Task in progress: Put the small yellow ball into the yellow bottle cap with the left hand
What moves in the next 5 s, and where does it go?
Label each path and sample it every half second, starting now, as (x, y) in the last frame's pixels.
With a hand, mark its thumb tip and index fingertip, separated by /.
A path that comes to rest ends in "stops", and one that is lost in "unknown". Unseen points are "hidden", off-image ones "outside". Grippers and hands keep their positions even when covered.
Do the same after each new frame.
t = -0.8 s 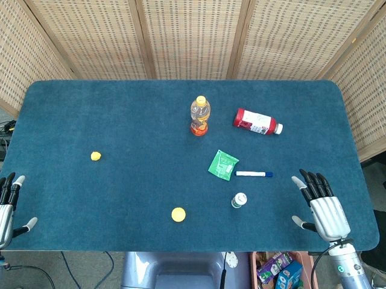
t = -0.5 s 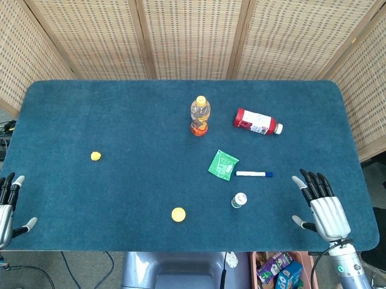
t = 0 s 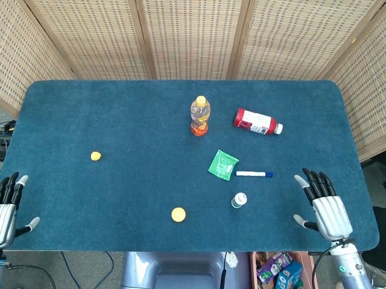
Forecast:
left robot hand: (39, 219)/(27, 176) (47, 207)/(41, 170) (54, 188)/(53, 156) (61, 170)/(62, 143) (73, 165)/(74, 144) (86, 165)/(88, 146) (92, 163)/(94, 146) (95, 163)/(97, 147) (96, 163)/(97, 151) (94, 162)/(95, 151) (98, 161)/(98, 150)
right robot hand: (294, 216)/(295, 176) (296, 213)/(298, 174) (300, 211)/(303, 171) (304, 209)/(307, 170) stops

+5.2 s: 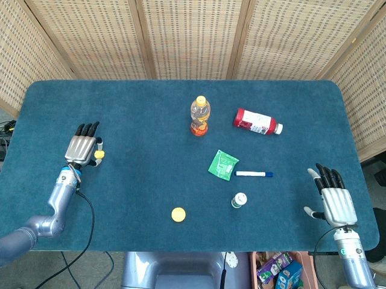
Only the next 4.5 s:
small yellow ball: (100, 154) (128, 163) (156, 182) (166, 199) (171, 208) (174, 211) (177, 213) stops
left robot hand: (100, 160)/(100, 149) (128, 169)/(130, 157) (154, 187)/(160, 177) (163, 204)/(171, 195) (167, 214)/(176, 204) (171, 217)/(180, 207) (174, 218)/(183, 208) (176, 219)/(185, 208) (170, 208)/(185, 189) (119, 196)/(129, 163)
right robot hand: (305, 208)/(308, 169) (306, 207)/(311, 169) (310, 206)/(316, 167) (313, 205)/(319, 167) (315, 204)/(323, 165) (317, 203)/(326, 164) (317, 203)/(327, 164) (318, 202)/(328, 164) (317, 203)/(327, 164) (309, 205)/(317, 166)

